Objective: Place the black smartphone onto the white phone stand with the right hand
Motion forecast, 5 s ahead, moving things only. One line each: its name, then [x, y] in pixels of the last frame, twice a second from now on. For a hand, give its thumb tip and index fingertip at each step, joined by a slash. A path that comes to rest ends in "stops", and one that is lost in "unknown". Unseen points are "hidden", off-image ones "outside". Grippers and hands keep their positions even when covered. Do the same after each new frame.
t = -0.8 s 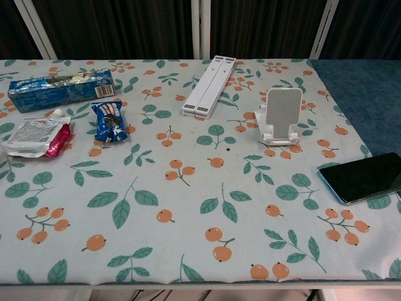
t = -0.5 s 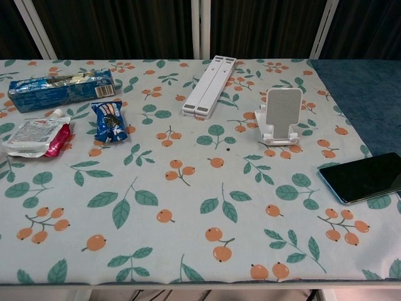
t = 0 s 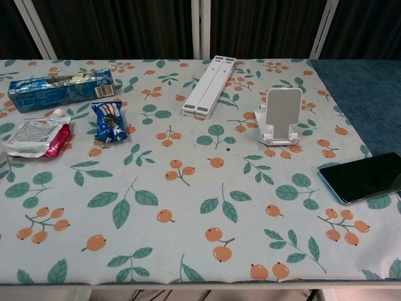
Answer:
black smartphone: [369, 177] [369, 177] [369, 177] [369, 177] [369, 177] [366, 174] [360, 168] [361, 156] [376, 97] [373, 55] [350, 52]
right robot hand: outside outside outside [397, 186]/[353, 127] [385, 191]/[350, 125] [382, 187]/[349, 128] [382, 183]/[351, 131] [385, 172]/[356, 125] [395, 106]/[379, 57] [392, 44]/[367, 7] [369, 25]/[326, 0]

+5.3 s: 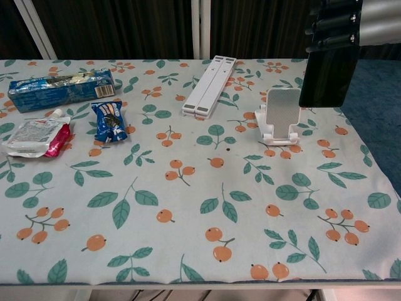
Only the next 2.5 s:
black smartphone: [332, 59] [307, 70] [299, 82] [294, 92] [293, 95] [290, 97]
right robot hand: [347, 30]/[302, 0] [318, 41]/[274, 4] [307, 54]/[263, 23] [301, 64]/[258, 38] [298, 68]/[255, 43] [294, 70]/[256, 47]

